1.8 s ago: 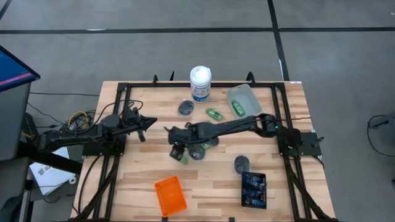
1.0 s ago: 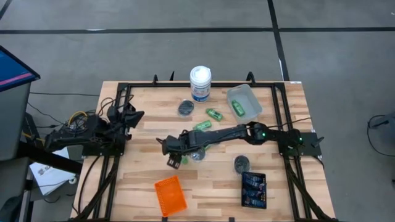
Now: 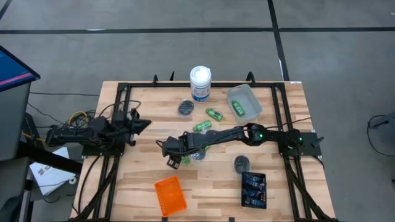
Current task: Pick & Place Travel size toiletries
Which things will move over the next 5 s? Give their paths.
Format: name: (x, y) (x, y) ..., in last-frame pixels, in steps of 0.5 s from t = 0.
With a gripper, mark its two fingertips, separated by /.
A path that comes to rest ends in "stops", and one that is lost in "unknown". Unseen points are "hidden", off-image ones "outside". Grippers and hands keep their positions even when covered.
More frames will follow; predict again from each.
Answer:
small green bottle: (183, 156) (184, 156) (185, 156) (185, 155) hidden hidden (221, 96) (227, 97) (234, 99) (240, 102) (245, 107)
robot's left gripper: (151, 122)/(151, 122) (154, 124)/(154, 125) (154, 136)/(154, 136) stops
robot's right gripper: (174, 155)/(179, 147) (177, 156)/(182, 148) (179, 156)/(184, 149) (179, 155)/(182, 151) (175, 148)/(178, 142) (199, 116)/(203, 111) (215, 95)/(219, 91) (226, 88)/(231, 85) (238, 100)/(242, 96) (241, 100)/(245, 97) (243, 103)/(248, 101)

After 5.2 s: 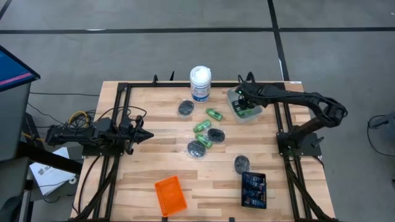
robot's left gripper: (153, 135)/(153, 135) (153, 135)/(153, 135) (153, 135)/(153, 135) (153, 135)/(153, 135) (153, 135)/(153, 135) (155, 136)/(155, 136) (158, 138)/(158, 138) (142, 127)/(142, 127) (141, 127)/(141, 127) (143, 121)/(143, 121) (151, 132)/(151, 132)
robot's right gripper: (242, 104)/(247, 103) (243, 107)/(248, 105) (242, 107)/(249, 105) (222, 98)/(229, 94) (200, 122)/(205, 115) (192, 126)/(196, 118) stops

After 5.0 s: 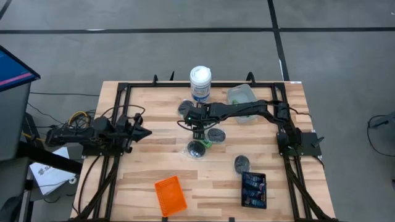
small green bottle: (202, 126) (202, 127) (202, 127) (202, 128) (202, 130) (202, 129) (202, 127) (213, 111) (242, 94) (249, 104) (250, 105)
wrapped round black disc: (216, 135) (217, 135) (217, 136) (217, 136) (219, 136) (222, 137) (225, 138) stops
robot's right gripper: (194, 127)/(195, 119) (196, 128)/(197, 120) (200, 129)/(200, 121) (200, 128)/(200, 121) (201, 128)/(201, 119) (203, 132)/(203, 123) (201, 129)/(201, 125) (210, 116)/(211, 110) (234, 91)/(239, 87) (244, 101)/(249, 98) (243, 104)/(248, 101)

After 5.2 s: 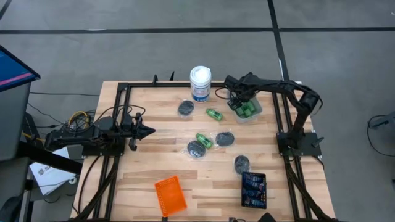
small green bottle: (214, 114) (214, 114) (214, 114) (215, 114) (215, 113) (215, 109) (222, 103) (240, 91) (241, 100) (240, 100) hidden
robot's right gripper: (240, 103)/(247, 98) (216, 99)/(222, 91) (207, 108)/(212, 100) (211, 119)/(214, 111) (211, 119)/(214, 114) (207, 118)/(209, 113) (217, 103)/(219, 98) (234, 91)/(239, 87) (237, 98)/(242, 94) (237, 103)/(241, 99) (232, 101)/(238, 95)

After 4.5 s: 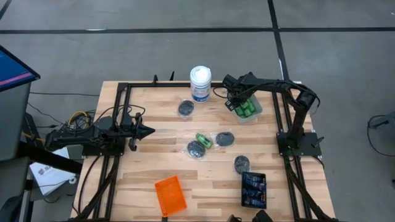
robot's right gripper: (237, 103)/(241, 99) (232, 101)/(238, 95) (201, 117)/(206, 109) (190, 132)/(195, 124) (196, 138)/(200, 130) (195, 135)/(200, 127) (198, 137)/(203, 130) (199, 135)/(200, 133) (198, 131)/(199, 130) (202, 134)/(209, 128) (202, 140)/(209, 135)

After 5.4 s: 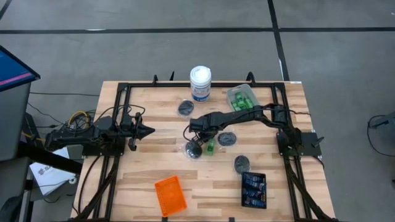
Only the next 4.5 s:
small green bottle: (210, 147) (210, 147) (210, 147) (210, 147) (210, 147) (210, 147) (215, 139) (229, 115) (243, 99) (248, 98)
robot's right gripper: (205, 139)/(208, 137) (203, 140)/(208, 136) (204, 146)/(214, 142) (203, 147)/(213, 144) (202, 149)/(211, 146) (203, 150)/(208, 146) (203, 145)/(209, 141) (224, 116)/(230, 112) (239, 93)/(245, 90) (244, 100)/(250, 98)

